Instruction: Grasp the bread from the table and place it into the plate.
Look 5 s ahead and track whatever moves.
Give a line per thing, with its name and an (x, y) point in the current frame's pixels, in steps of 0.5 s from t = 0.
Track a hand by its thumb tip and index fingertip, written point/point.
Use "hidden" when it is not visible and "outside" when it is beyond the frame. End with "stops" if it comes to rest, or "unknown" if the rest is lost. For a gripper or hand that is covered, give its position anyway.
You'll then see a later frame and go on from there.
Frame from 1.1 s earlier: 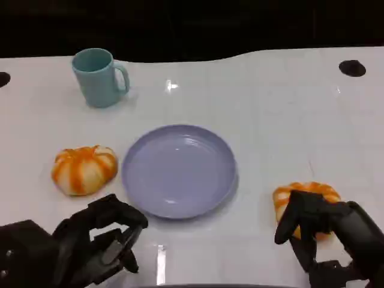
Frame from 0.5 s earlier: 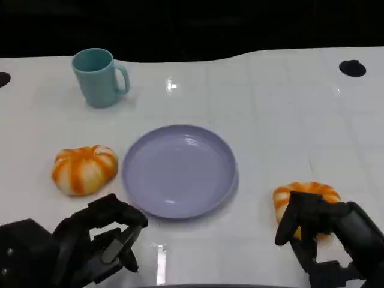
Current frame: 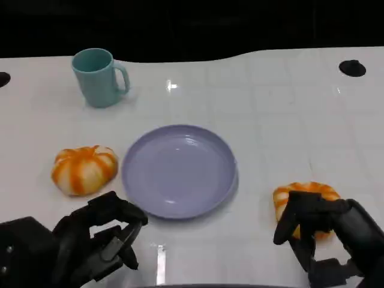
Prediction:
orange striped bread roll: (307, 211) (307, 211) (306, 211) (306, 211) (306, 211) (304, 202) (302, 190) (291, 177) (248, 162) (212, 153) (200, 167)
left robot hand: (136, 268)/(146, 223) (136, 271)/(146, 226) (136, 272)/(146, 227) (137, 273)/(146, 227) (137, 273)/(147, 227) (139, 273)/(149, 227) (141, 273)/(151, 227) (143, 273)/(153, 226) stops
right robot hand: (289, 238)/(277, 242) (290, 244)/(271, 214) (293, 247)/(269, 196) (299, 247)/(275, 195) (304, 246)/(280, 194) (300, 233)/(281, 190) (294, 217)/(281, 185) (280, 201)/(273, 178) (238, 186)/(231, 163) (203, 177)/(194, 152) (194, 187)/(176, 153)

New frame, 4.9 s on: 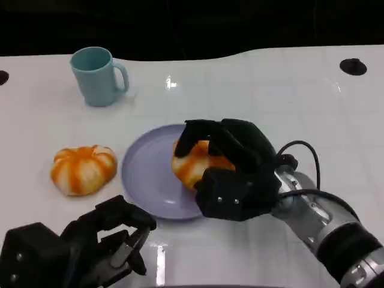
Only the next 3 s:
orange striped bread roll: (203, 165) (187, 176) stops
right robot hand: (196, 185)/(178, 155) (187, 193)/(166, 145) (215, 202)/(191, 158) (238, 215)/(213, 178) (258, 226)/(238, 202) (279, 236)/(263, 226) (299, 246)/(289, 250)

